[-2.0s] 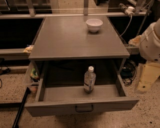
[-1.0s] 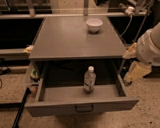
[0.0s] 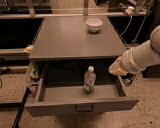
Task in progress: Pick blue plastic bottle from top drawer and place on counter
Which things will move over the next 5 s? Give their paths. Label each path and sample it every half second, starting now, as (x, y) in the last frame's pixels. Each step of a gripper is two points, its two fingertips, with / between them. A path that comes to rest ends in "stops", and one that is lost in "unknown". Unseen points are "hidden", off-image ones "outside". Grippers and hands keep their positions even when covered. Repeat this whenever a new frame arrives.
robot gripper with yellow fingers: (109, 69)/(109, 72) (108, 70)/(108, 73) (106, 72)/(106, 74) (105, 70)/(103, 79) (105, 63)/(101, 90) (102, 63)/(96, 92) (98, 64)/(91, 94) (93, 66)/(87, 95) (90, 66)/(84, 95) (85, 71)/(82, 90) (84, 74)/(82, 86)

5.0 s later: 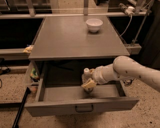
clear plastic bottle with blue label: (88, 81) (86, 73) (85, 65) (84, 59) (83, 57) (82, 49) (82, 37) (81, 32) (81, 34) (81, 35) (81, 35)
robot gripper with yellow fingers: (84, 74)/(82, 86) (82, 66)/(80, 77) (81, 57)/(78, 69) (79, 51)/(76, 62) (78, 50)/(75, 61) (77, 42)/(74, 52) (76, 30)/(74, 39) (75, 25)/(73, 34) (76, 27)/(73, 35) stops

